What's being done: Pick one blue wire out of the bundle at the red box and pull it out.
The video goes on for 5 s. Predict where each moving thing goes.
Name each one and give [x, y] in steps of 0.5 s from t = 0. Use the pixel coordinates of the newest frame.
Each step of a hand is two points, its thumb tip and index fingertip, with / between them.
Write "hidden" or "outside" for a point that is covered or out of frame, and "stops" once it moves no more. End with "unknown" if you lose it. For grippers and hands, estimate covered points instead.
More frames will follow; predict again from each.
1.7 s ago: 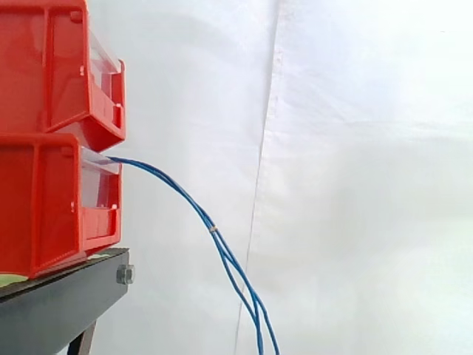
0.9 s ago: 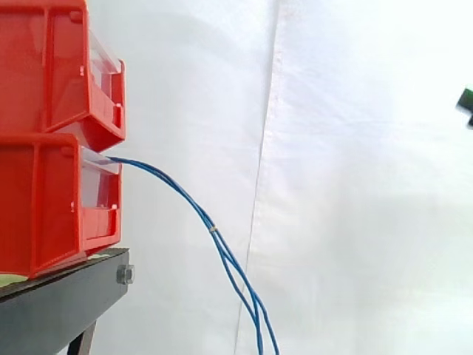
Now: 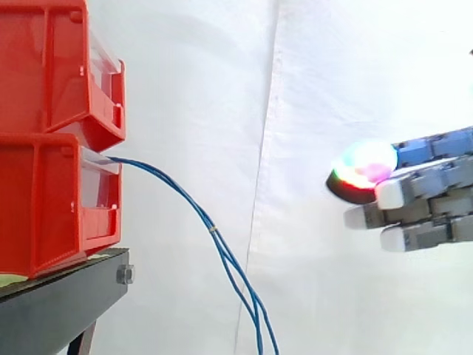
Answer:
bundle of blue wires: [213, 229] [213, 229] [213, 229] [213, 229] [213, 229] [214, 230] [214, 230] [210, 231] [212, 233] [216, 231] [222, 227]
five-fingered robot hand: [472, 85]/[346, 169] [387, 158]/[282, 229] [301, 231]/[219, 289] [257, 224]/[185, 279] [243, 179]/[175, 234] [237, 192]/[177, 236] [231, 206]/[179, 238] [226, 212]/[177, 240] [223, 246]/[171, 278] [226, 220]/[175, 255] [230, 206]/[182, 244]

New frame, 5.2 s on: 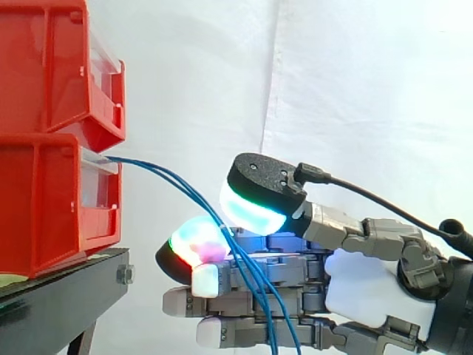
bundle of blue wires: [222, 226] [223, 226] [223, 227] [220, 229] [216, 232] [212, 233] [209, 233] [208, 232] [211, 232] [216, 231] [216, 232]
five-fingered robot hand: [231, 203]/[182, 243] [231, 203]/[185, 242] [231, 206]/[186, 239] [226, 201]/[183, 231] [225, 196]/[179, 233] [224, 202]/[176, 241] [222, 206]/[174, 243] [221, 208]/[172, 243] [223, 213]/[172, 248] [226, 218]/[172, 254] [227, 220]/[176, 255]

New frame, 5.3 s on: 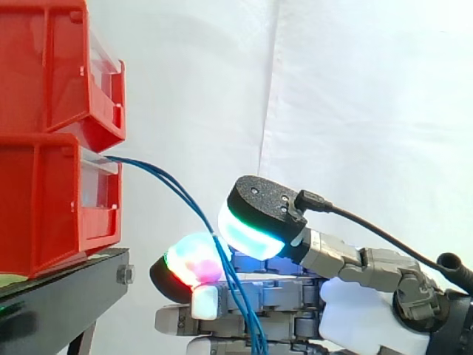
bundle of blue wires: [214, 234] [214, 234] [217, 231] [219, 228] [219, 224] [224, 214] [240, 184] [243, 168] [241, 175] stops
five-fingered robot hand: [228, 224]/[178, 258] [228, 223]/[178, 257] [228, 217]/[178, 243] [225, 215]/[178, 231] [224, 211]/[179, 228] [227, 197]/[181, 216] [235, 154]/[189, 172] [236, 138]/[194, 156] [235, 148]/[195, 167] stops

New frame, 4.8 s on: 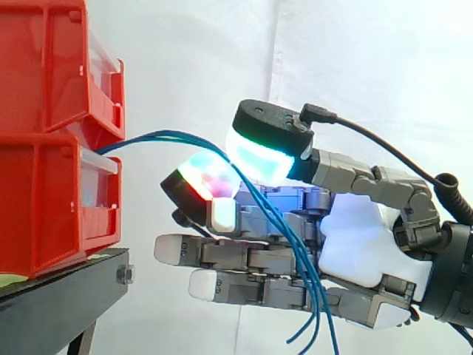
bundle of blue wires: [242, 175] [241, 176] [244, 176] [246, 177] [245, 176] [242, 172] [243, 169] [246, 170] [249, 172] [257, 172] [251, 170]
five-fingered robot hand: [236, 150]/[197, 169] [236, 150]/[198, 169] [239, 146]/[198, 169] [242, 144]/[200, 168] [241, 145]/[204, 166] [239, 144]/[209, 160] [239, 141]/[208, 155] [239, 140]/[211, 158] [238, 141]/[210, 161] [241, 136]/[212, 160] [239, 138]/[216, 159]

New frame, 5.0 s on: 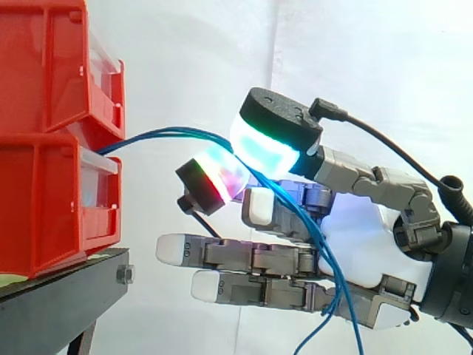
bundle of blue wires: [251, 170] [247, 169] [243, 177] [240, 180] [242, 181] [244, 181] [242, 183] [242, 182] [244, 180] stops
five-fingered robot hand: [239, 138]/[216, 159] [239, 138]/[211, 158] [236, 151]/[204, 167] [233, 154]/[204, 172] [233, 153]/[203, 173] [234, 152]/[205, 172] [233, 155]/[205, 173] [234, 156]/[204, 172] [235, 152]/[203, 170] stops

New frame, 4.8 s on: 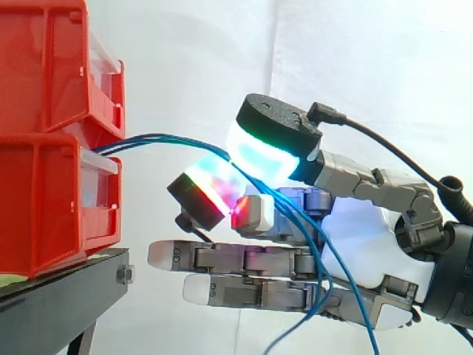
bundle of blue wires: [249, 178] [239, 180] [245, 180] [245, 183] [248, 182] [250, 181] [252, 181] [253, 181] [255, 183] [262, 190] [265, 197]
five-fingered robot hand: [236, 144]/[207, 169] [235, 158]/[200, 172] [237, 150]/[201, 169] [236, 150]/[201, 169] [242, 146]/[200, 169] [245, 146]/[206, 169] [249, 137]/[212, 169] [254, 108]/[212, 170] [245, 125]/[214, 172] [239, 145]/[219, 185] [234, 161]/[222, 196]

